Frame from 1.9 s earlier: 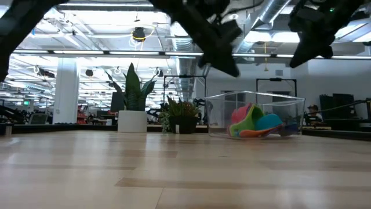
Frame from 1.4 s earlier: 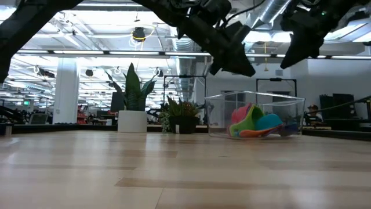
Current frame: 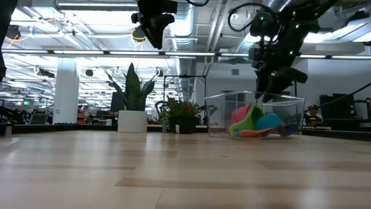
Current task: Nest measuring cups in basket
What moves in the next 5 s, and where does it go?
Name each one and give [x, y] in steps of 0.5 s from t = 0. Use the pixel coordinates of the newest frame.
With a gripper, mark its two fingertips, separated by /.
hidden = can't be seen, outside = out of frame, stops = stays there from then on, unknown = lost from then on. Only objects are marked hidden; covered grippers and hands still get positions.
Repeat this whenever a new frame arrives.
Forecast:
clear plastic basket: [255, 115] [253, 115] [246, 115] [249, 115] [252, 115] [253, 115] [254, 115] stops
pink measuring cup: [242, 114] [240, 114] [231, 112] [242, 110] [250, 115] [252, 122] [253, 125] stops
green measuring cup: [248, 121] [245, 121] [237, 121] [251, 109] [258, 109] [256, 116] stops
blue measuring cup: [268, 122] [266, 122] [258, 119] [270, 117] [278, 119] [279, 120] stops
orange measuring cup: [260, 132] [259, 131] [253, 129] [271, 126] [282, 127] [284, 128] [285, 127] stops
purple measuring cup: [286, 129] [284, 130] [276, 130] [270, 131] [267, 132] [268, 132] [268, 132] stops
robot's right gripper: [263, 102]/[255, 98] [256, 112]/[248, 106] [252, 118]/[247, 114] [249, 103]/[249, 102] [257, 103]/[256, 103] [253, 108]/[250, 108] [254, 86]/[251, 87] [287, 90]/[281, 91] [288, 103]/[280, 105] [291, 104]/[282, 105] [294, 110]/[285, 111]

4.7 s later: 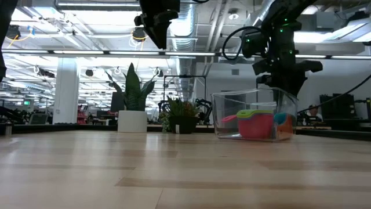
clear plastic basket: [254, 115] [259, 115] [259, 115] [261, 115] [263, 115] [264, 115] [265, 115] [265, 115] [265, 115] [266, 115] [268, 115]
pink measuring cup: [253, 125] [256, 125] [256, 125] [254, 125] [253, 125] [253, 125] [255, 125] [255, 125] [255, 125] [257, 125] [260, 125]
green measuring cup: [254, 118] [256, 118] [256, 118] [255, 118] [254, 118] [254, 118] [257, 118] [257, 118] [257, 118] [259, 118] [263, 117]
blue measuring cup: [279, 120] [283, 121] [283, 121] [282, 123] [282, 124] [282, 117] [275, 105] [263, 100] [254, 109] [251, 115] [254, 115]
orange measuring cup: [285, 127] [289, 127] [289, 127] [289, 123] [289, 116] [290, 109] [287, 98] [272, 91] [260, 94] [254, 102] [256, 111]
purple measuring cup: [268, 132] [272, 132] [272, 132] [275, 132] [278, 133] [281, 133] [283, 133] [283, 133] [283, 133] [285, 133] [287, 133]
robot's left gripper: [161, 49]/[165, 50] [161, 49]/[165, 49] [161, 49]/[165, 50] [161, 49]/[165, 50] [162, 49]/[165, 49] [164, 48]/[168, 48] [165, 48]/[168, 48] [170, 46]/[173, 46] stops
robot's right gripper: [291, 105]/[283, 106] [296, 112]/[287, 113] [289, 113]/[281, 113] [287, 112]/[282, 113] [286, 113]/[285, 113] [289, 101]/[289, 101] [283, 90]/[282, 90] [268, 85]/[267, 85] [261, 84]/[260, 84] [265, 102]/[262, 103] [256, 95]/[253, 96]

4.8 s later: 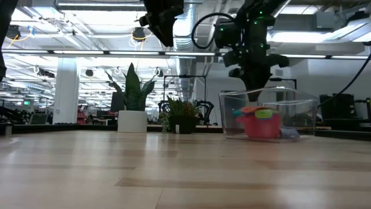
robot's left gripper: [168, 47]/[172, 47] [165, 48]/[169, 49] [167, 48]/[171, 48] [167, 48]/[171, 48] [167, 48]/[170, 48] [167, 48]/[170, 48] [167, 48]/[170, 48] [167, 48]/[170, 48] [170, 57]/[173, 57] [167, 57]/[170, 59] [165, 57]/[167, 59]
robot's right gripper: [256, 101]/[253, 101] [280, 88]/[278, 89] [284, 94]/[283, 95] [287, 104]/[287, 105] [279, 112]/[286, 115] [282, 116]/[282, 119] [289, 120]/[277, 121] [288, 121]/[274, 120] [287, 121]/[272, 120] [285, 120]/[273, 120] [283, 120]/[281, 121]

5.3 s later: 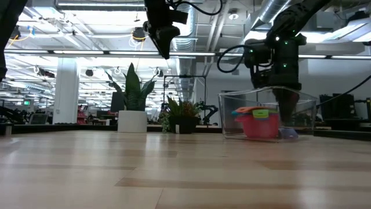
clear plastic basket: [267, 115] [270, 115] [271, 115] [267, 115] [264, 114] [261, 114] stops
pink measuring cup: [259, 125] [263, 125] [265, 125] [261, 125] [257, 125] [253, 125] stops
robot's right gripper: [285, 120]/[287, 121] [294, 130]/[295, 129] [290, 130]/[291, 130] [286, 123]/[286, 123] [286, 120]/[287, 120] [280, 119]/[284, 120] [271, 117]/[274, 119] [276, 119]/[270, 117] [282, 120]/[272, 117] [266, 116]/[262, 112] [264, 116]/[275, 117]

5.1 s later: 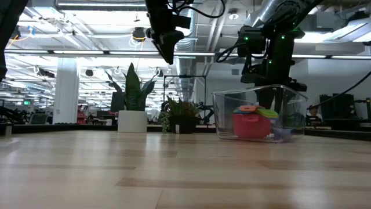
clear plastic basket: [260, 114] [260, 114] [260, 114] [261, 114] [264, 114] [265, 114] [255, 114] [253, 115] [257, 115] [265, 115] [269, 115]
pink measuring cup: [252, 125] [251, 125] [251, 125] [253, 124] [259, 123] [260, 122] [248, 125] [244, 124] [248, 125] [257, 125] [260, 125]
green measuring cup: [257, 117] [257, 117] [257, 117] [259, 116] [263, 116] [264, 116] [253, 117] [249, 117] [254, 117] [262, 117] [266, 117]
blue measuring cup: [249, 114] [248, 114] [249, 114] [253, 114] [261, 113] [265, 113] [254, 114] [250, 114] [255, 114] [264, 114] [267, 114]
orange measuring cup: [250, 110] [249, 110] [251, 110] [257, 110] [266, 109] [271, 109] [259, 111] [256, 111] [261, 111] [268, 111] [271, 111]
purple measuring cup: [282, 134] [281, 134] [281, 134] [282, 134] [284, 134] [284, 134] [273, 133] [267, 132] [274, 133] [283, 130] [273, 116]
robot's right gripper: [263, 115]/[275, 117] [267, 116]/[279, 117] [262, 115]/[272, 116] [261, 115]/[265, 115] [288, 118]/[282, 117] [293, 134]/[286, 131] [269, 125]/[264, 122] [273, 135]/[269, 132] [269, 135]/[268, 134] [272, 123]/[272, 123] [266, 110]/[265, 110]

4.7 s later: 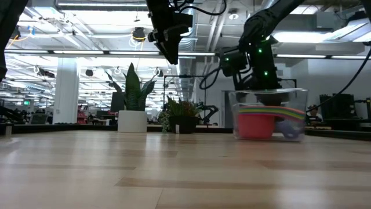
clear plastic basket: [268, 115] [270, 115] [270, 116] [270, 116] [270, 116] [270, 116] [270, 116] [270, 116] [272, 116] [275, 115] [277, 115]
purple measuring cup: [286, 128] [265, 107] [264, 96] [274, 82] [270, 83] [262, 88] [254, 93] [255, 97] [261, 100] [266, 100] [270, 99]
robot's left gripper: [173, 64]/[176, 65] [173, 64]/[176, 65] [173, 64]/[176, 65] [173, 65]/[175, 65] [153, 68]/[155, 69] [142, 64]/[144, 65] [132, 57]/[133, 60] [113, 67]/[113, 70] stops
robot's right gripper: [276, 120]/[275, 119] [262, 98]/[262, 97] [258, 83]/[258, 83] [273, 66]/[273, 66] [273, 64]/[273, 64] [266, 70]/[266, 70] [253, 80]/[253, 80] [251, 82]/[251, 82] [259, 87]/[259, 87] stops

